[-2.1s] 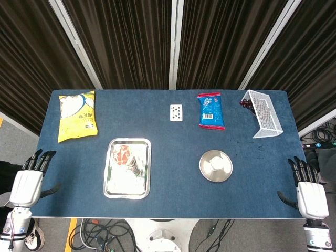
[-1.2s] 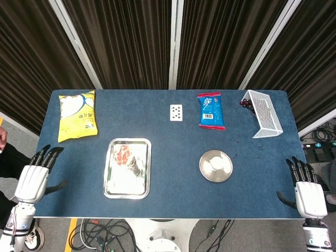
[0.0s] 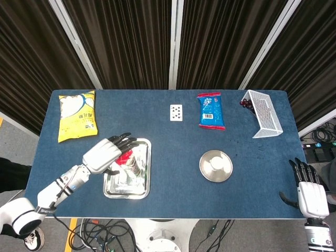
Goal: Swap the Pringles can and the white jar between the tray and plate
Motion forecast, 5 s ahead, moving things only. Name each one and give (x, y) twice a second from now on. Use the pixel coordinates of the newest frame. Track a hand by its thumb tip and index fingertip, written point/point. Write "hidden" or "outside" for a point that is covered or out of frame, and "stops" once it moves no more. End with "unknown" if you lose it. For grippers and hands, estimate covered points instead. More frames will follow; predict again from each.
green Pringles can with red lid: (128, 161) (131, 160) (144, 153) (160, 142) (167, 137) stops
small white jar: (216, 163) (216, 163) (216, 163) (216, 163) (216, 163) (216, 163) (216, 163) (216, 163) (216, 163) (216, 164) (208, 166)
left robot hand: (119, 172)/(139, 144) (123, 168)/(137, 148) (137, 158)/(152, 139) (155, 146)/(169, 127) (161, 142)/(177, 121) (148, 144)/(164, 118) (106, 147)/(114, 115) (74, 168)/(73, 134) (61, 179)/(57, 146) (60, 182)/(56, 149) (58, 184)/(54, 151)
right robot hand: (280, 192)/(289, 160) (280, 192)/(291, 160) (282, 192)/(293, 160) (285, 192)/(296, 160) (287, 192)/(300, 161) (284, 190)/(295, 158) (269, 184)/(274, 152) (243, 178)/(237, 147) (222, 175)/(212, 147) (217, 173)/(209, 151) (210, 174)/(203, 157)

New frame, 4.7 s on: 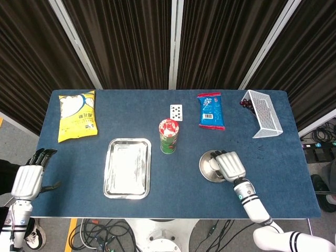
green Pringles can with red lid: (169, 136) (169, 136) (169, 136) (169, 136) (169, 136) (169, 136) (169, 136) (169, 136) (183, 135) (217, 148) (223, 157)
small white jar: (216, 164) (202, 167) (183, 173) (168, 177) stops
left robot hand: (60, 183)/(57, 151) (57, 184)/(52, 152) (54, 185)/(48, 153) (51, 185)/(46, 153) (52, 185)/(46, 153) (53, 186)/(49, 153) (52, 186)/(48, 154) (52, 186)/(47, 154) (56, 186)/(52, 153) (63, 186)/(62, 154) (65, 186)/(64, 154)
right robot hand: (216, 172)/(211, 154) (205, 176)/(197, 159) (187, 181)/(176, 165) (173, 184)/(159, 167) (176, 175)/(157, 151) (181, 151)/(163, 121) (177, 141)/(160, 109) (172, 143)/(160, 118) (187, 142)/(177, 119) (223, 155)/(215, 133) (228, 164)/(220, 142)

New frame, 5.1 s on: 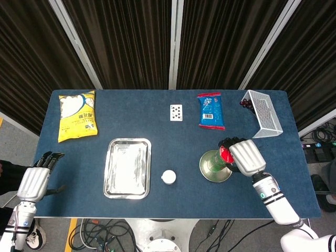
small white jar: (169, 177) (169, 177) (169, 177) (169, 177) (169, 177) (169, 177) (169, 177) (163, 174) (134, 161) (131, 162) (129, 163)
left robot hand: (65, 186)/(64, 154) (74, 186)/(75, 154) (104, 187)/(111, 156) (139, 190)/(154, 162) (156, 192)/(175, 169) (164, 189)/(179, 173) (167, 186)/(178, 175) (162, 183)/(172, 172) (134, 170)/(142, 157) (124, 170)/(132, 149) (118, 170)/(125, 145)
right robot hand: (227, 165)/(219, 144) (239, 165)/(234, 131) (261, 170)/(264, 131) (277, 174)/(289, 134) (283, 173)/(297, 134) (288, 174)/(302, 136) (289, 174)/(304, 136) (290, 173)/(306, 135) (285, 172)/(301, 134) (287, 175)/(302, 137) (288, 176)/(303, 139)

